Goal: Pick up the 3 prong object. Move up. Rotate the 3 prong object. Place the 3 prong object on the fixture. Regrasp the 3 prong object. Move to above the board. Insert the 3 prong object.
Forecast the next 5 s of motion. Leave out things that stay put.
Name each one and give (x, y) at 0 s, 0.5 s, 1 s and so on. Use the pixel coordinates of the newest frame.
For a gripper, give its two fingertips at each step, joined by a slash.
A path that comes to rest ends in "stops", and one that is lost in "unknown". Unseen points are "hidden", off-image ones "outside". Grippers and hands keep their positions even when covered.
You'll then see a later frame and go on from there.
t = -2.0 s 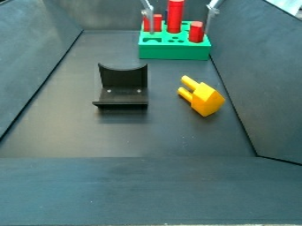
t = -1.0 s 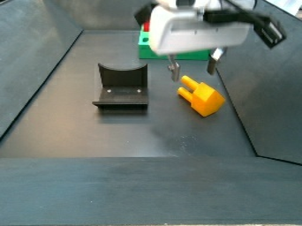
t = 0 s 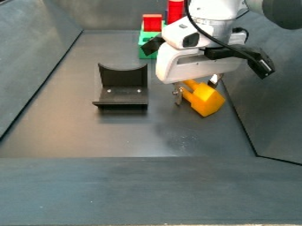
yellow three-prong object: (202, 97) (202, 96) (200, 92) (201, 86) (202, 79) (204, 71) (201, 69) (194, 68) (191, 66) (188, 64) (186, 61)
gripper: (179, 102)/(206, 95) (187, 99)/(199, 96) (186, 96)/(198, 93) (185, 92)/(197, 89) (188, 78)/(201, 76) (186, 73)/(201, 71) (185, 72)/(202, 72) (185, 70)/(202, 74) (186, 69)/(202, 75) (187, 68)/(200, 76) (190, 68)/(197, 76)

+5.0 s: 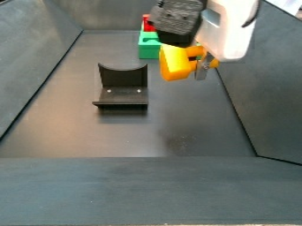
yellow three-prong object: (186, 61) (186, 58) (185, 57) (188, 56) (191, 57) (195, 59) (198, 60) (194, 80) (192, 92) (190, 92) (187, 92)
gripper: (190, 68)/(197, 76) (193, 68)/(194, 76) (196, 68)/(191, 76) (198, 69)/(188, 75) (200, 70)/(186, 73) (202, 72)/(185, 72) (202, 77)/(185, 77) (198, 94)/(183, 93) (196, 104)/(181, 104) (202, 104)/(174, 104) (207, 93)/(172, 93)

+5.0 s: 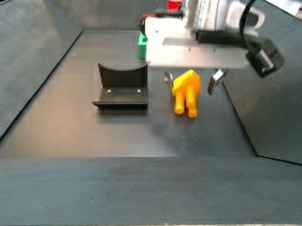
gripper: (207, 93)/(172, 93) (212, 75)/(174, 74) (211, 68)/(177, 73) (207, 67)/(181, 78) (201, 65)/(187, 81) (195, 64)/(194, 83) (189, 64)/(202, 83) (183, 64)/(208, 82) (179, 66)/(213, 80) (176, 69)/(215, 76) (175, 71)/(214, 73)

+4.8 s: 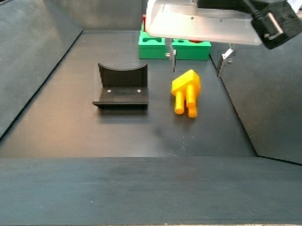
yellow three-prong object: (187, 92) (187, 92) (188, 92) (190, 93) (191, 90) (193, 76) (196, 57) (201, 34) (193, 25) (182, 20) (166, 20)
gripper: (175, 71)/(214, 74) (175, 74)/(214, 75) (174, 90)/(210, 91) (172, 102)/(206, 103) (180, 104)/(195, 105) (182, 90)/(198, 91) (184, 74)/(201, 74) (188, 51)/(207, 52) (186, 36)/(205, 38) (168, 37)/(188, 38) (153, 37)/(172, 38)

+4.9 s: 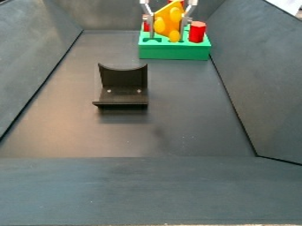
yellow three-prong object: (169, 20) (156, 18) (143, 15) (130, 13) (121, 20) (123, 54) (122, 73) (121, 77) stops
gripper: (156, 37)/(175, 38) (142, 35)/(161, 36) (130, 30)/(150, 31) (121, 29)/(140, 29) (111, 33)/(131, 33) (115, 64)/(132, 63) (115, 86)/(130, 86) (108, 90)/(136, 89) (101, 75)/(136, 74) (96, 51)/(136, 49) (97, 13)/(137, 11)

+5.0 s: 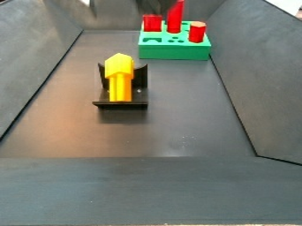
yellow three-prong object: (119, 77) (119, 77) (119, 77) (119, 77) (119, 77) (119, 77) (119, 77) (120, 77) (121, 77) (115, 69) (108, 60)
gripper: (97, 13)/(137, 11) (99, 8)/(138, 4) (99, 10)/(139, 5) (99, 9)/(139, 6) (99, 7)/(141, 5) (98, 6)/(141, 3) (104, 32)/(143, 28) (107, 59)/(143, 56) (107, 76)/(141, 74) (107, 76)/(141, 74) (105, 62)/(121, 63)

